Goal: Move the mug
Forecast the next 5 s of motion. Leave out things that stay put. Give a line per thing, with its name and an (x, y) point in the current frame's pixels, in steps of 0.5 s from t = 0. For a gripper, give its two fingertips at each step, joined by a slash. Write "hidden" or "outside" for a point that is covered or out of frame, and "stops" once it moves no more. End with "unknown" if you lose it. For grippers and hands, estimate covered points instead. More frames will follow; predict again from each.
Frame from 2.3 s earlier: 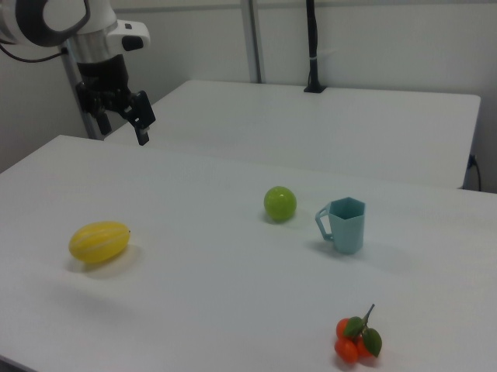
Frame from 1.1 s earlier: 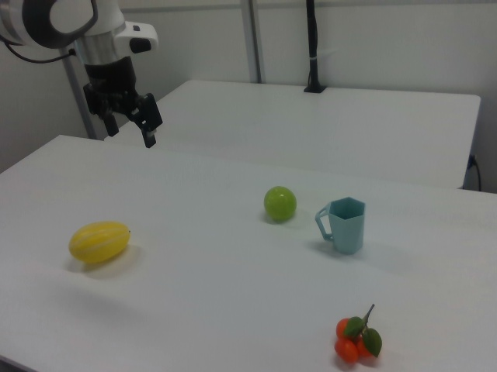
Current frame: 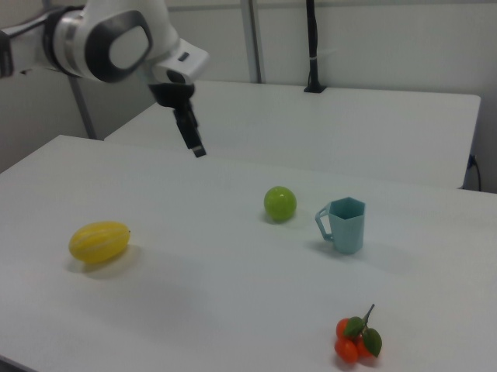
light blue hexagonal mug: (343, 225) (343, 225) (343, 225) (343, 225) (343, 225) (344, 225) (345, 226) (346, 224) (348, 221) (349, 218) (338, 180)
gripper: (203, 155)/(197, 129) (252, 176)/(252, 146) (289, 203)/(289, 173) (308, 229)/(307, 198) (316, 239)/(314, 208) (323, 245)/(319, 215) (330, 242)/(326, 224) (330, 238)/(328, 231) (331, 239)/(329, 232) (332, 235)/(329, 228) (324, 197)/(322, 190)

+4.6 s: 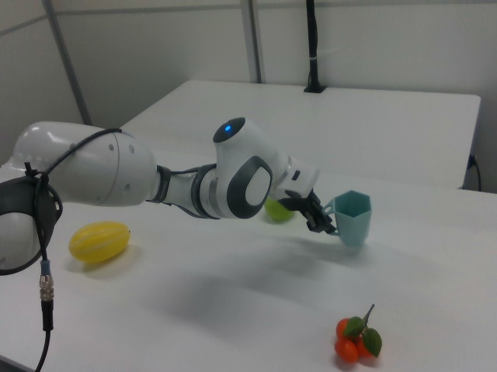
light blue hexagonal mug: (349, 218) (336, 173) (284, 178) (230, 184) (198, 198) (199, 225) (200, 252) (200, 266) (198, 269) (195, 272) (195, 272)
gripper: (332, 232)/(329, 225) (319, 189)/(316, 182) (261, 151)/(258, 145) (199, 169)/(193, 166) (179, 211)/(170, 210) (182, 247)/(173, 246) (185, 271)/(175, 271) (194, 282)/(184, 283) (193, 298)/(175, 299) (201, 296)/(163, 298) (196, 268)/(154, 266)

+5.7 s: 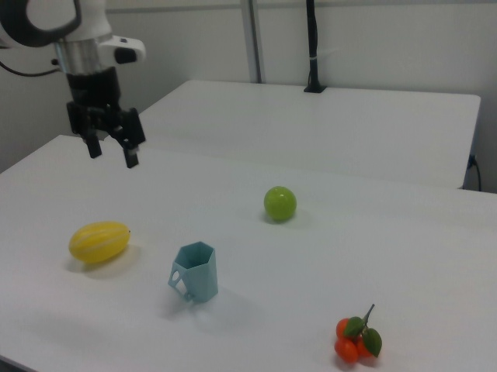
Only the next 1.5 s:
gripper: (132, 166)/(99, 158) (120, 150)/(89, 142) (148, 150)/(112, 145) (154, 146)/(117, 142)

